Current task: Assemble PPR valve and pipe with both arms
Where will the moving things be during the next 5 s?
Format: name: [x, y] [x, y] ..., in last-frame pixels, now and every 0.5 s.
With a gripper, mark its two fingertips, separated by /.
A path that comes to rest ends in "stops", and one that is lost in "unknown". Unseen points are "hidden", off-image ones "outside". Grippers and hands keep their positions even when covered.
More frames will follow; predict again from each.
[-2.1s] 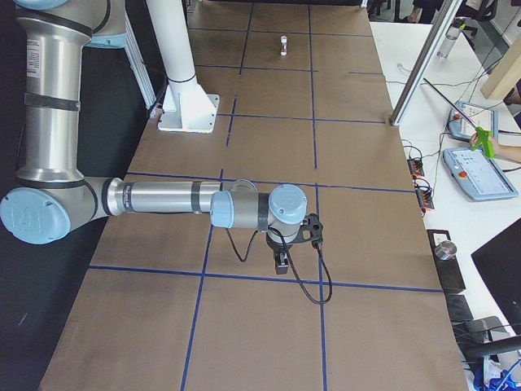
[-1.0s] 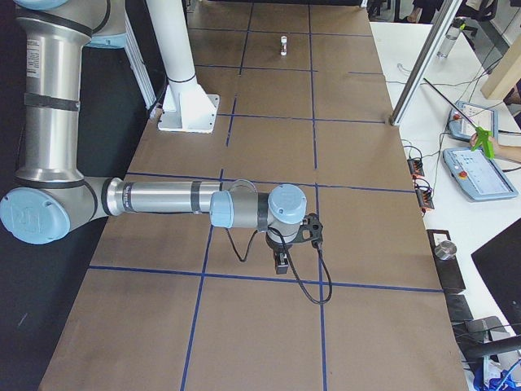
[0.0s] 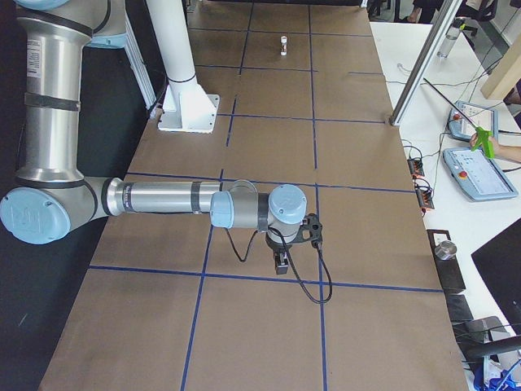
white and brass PPR valve: [283, 46] [283, 46] [283, 46] [283, 46] [283, 46] [283, 46] [284, 46] [285, 46] [285, 57] [285, 79] [286, 101]
robot's left gripper: [289, 1]/[286, 7] [289, 17]/[287, 23] [285, 30]/[285, 38] [284, 35]/[283, 43] [283, 36]/[282, 44] [283, 39]/[282, 46] [283, 42]/[282, 47] [283, 43]/[283, 46] [287, 50]/[286, 53] [279, 78]/[278, 80] [283, 97]/[283, 100]

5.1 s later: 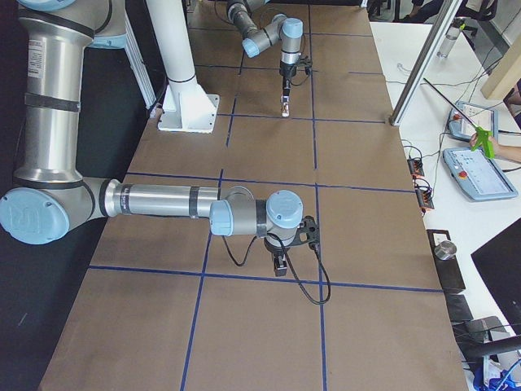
robot's left gripper: [284, 100]/[284, 103] [284, 102]/[285, 106] [283, 104]/[283, 109] [283, 105]/[283, 109] [282, 105]/[283, 109] [282, 103]/[283, 110] [281, 95]/[282, 106] [277, 84]/[277, 92] [275, 80]/[275, 88] stops
robot's right gripper: [272, 241]/[277, 269] [272, 241]/[277, 268] [272, 241]/[277, 268] [272, 242]/[277, 269] [272, 242]/[277, 270] [272, 242]/[277, 269] [273, 240]/[277, 267] [279, 222]/[281, 247] [279, 204]/[279, 227] [273, 202]/[272, 224] [269, 205]/[269, 225]

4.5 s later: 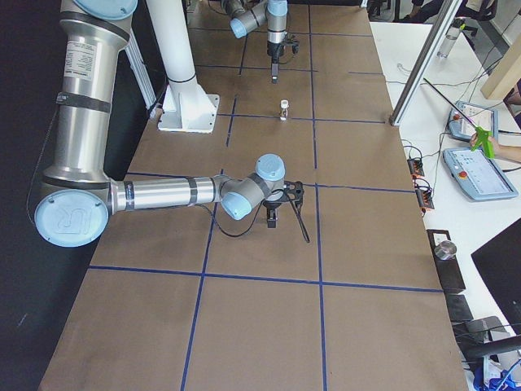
small metal pipe fitting: [272, 218] [272, 218] [272, 218] [274, 212] [281, 186] [291, 148] [290, 129] [288, 112] [286, 98] stops
robot's right gripper: [273, 202]/[273, 224] [269, 204]/[269, 225] [268, 209]/[268, 224] [269, 210]/[269, 217] [280, 185]/[279, 191] [290, 146]/[288, 152] [293, 111]/[290, 116] [290, 96]/[287, 101] [286, 94]/[283, 98] stops

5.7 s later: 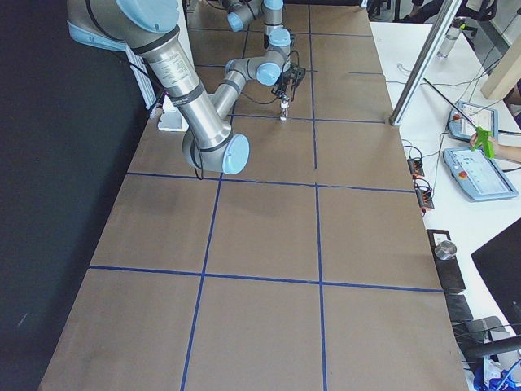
robot's left gripper: [271, 71]/[270, 79] [271, 71]/[270, 79] [271, 71]/[270, 79] [271, 71]/[270, 79] [271, 71]/[270, 79] [271, 70]/[271, 78] [273, 65]/[272, 73] [274, 59]/[271, 67] [281, 46]/[277, 54] [288, 23]/[282, 30] [288, 3]/[281, 10]
robot's right gripper: [283, 94]/[280, 98] [283, 94]/[280, 99] [283, 95]/[280, 99] [284, 95]/[279, 101] [284, 93]/[279, 101] [289, 86]/[280, 100] [280, 112]/[271, 128] [280, 153]/[275, 171] [281, 180]/[279, 201] [283, 214]/[283, 239] [280, 227]/[281, 254]

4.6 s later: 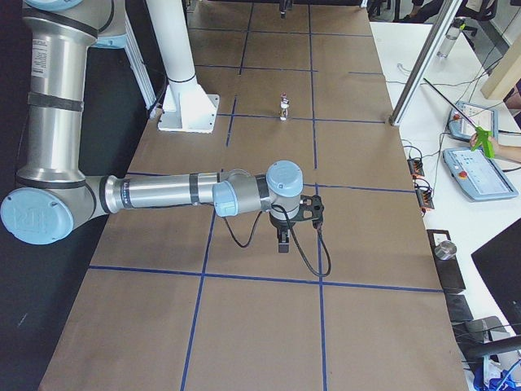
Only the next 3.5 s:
robot's left gripper: [288, 17]/[282, 23] [287, 2]/[280, 8] [278, 0]/[273, 6] outside/[271, 0] stops
robot's right gripper: [282, 220]/[283, 246] [279, 228]/[280, 255] [278, 228]/[279, 255] [270, 221]/[271, 249] [263, 231]/[263, 259] [257, 242]/[256, 270] [256, 239]/[255, 267] [259, 233]/[259, 261]

